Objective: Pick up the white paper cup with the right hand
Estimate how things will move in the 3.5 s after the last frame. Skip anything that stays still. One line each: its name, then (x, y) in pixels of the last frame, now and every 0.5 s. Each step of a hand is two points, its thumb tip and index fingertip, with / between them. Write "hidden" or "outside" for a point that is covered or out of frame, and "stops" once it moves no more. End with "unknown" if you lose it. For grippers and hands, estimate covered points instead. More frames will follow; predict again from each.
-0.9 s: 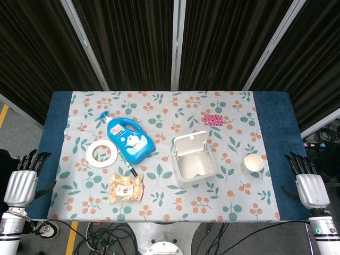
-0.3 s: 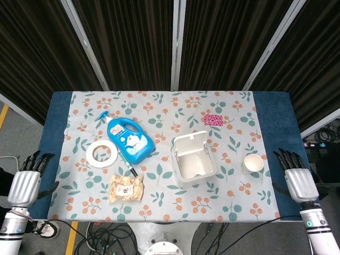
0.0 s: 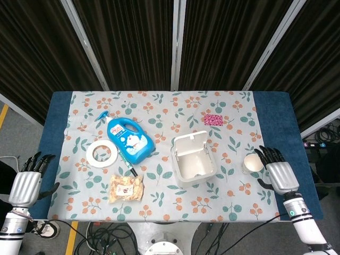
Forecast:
white paper cup: (252, 164) (252, 164) (252, 164) (252, 162) (245, 157) (220, 155) (201, 160) (192, 169)
right robot hand: (258, 179)/(254, 149) (249, 175)/(244, 148) (250, 173)/(244, 149) (251, 169)/(245, 150) (245, 164)/(239, 147) (223, 163)/(214, 146) (206, 173)/(193, 140) (239, 169)/(235, 133)

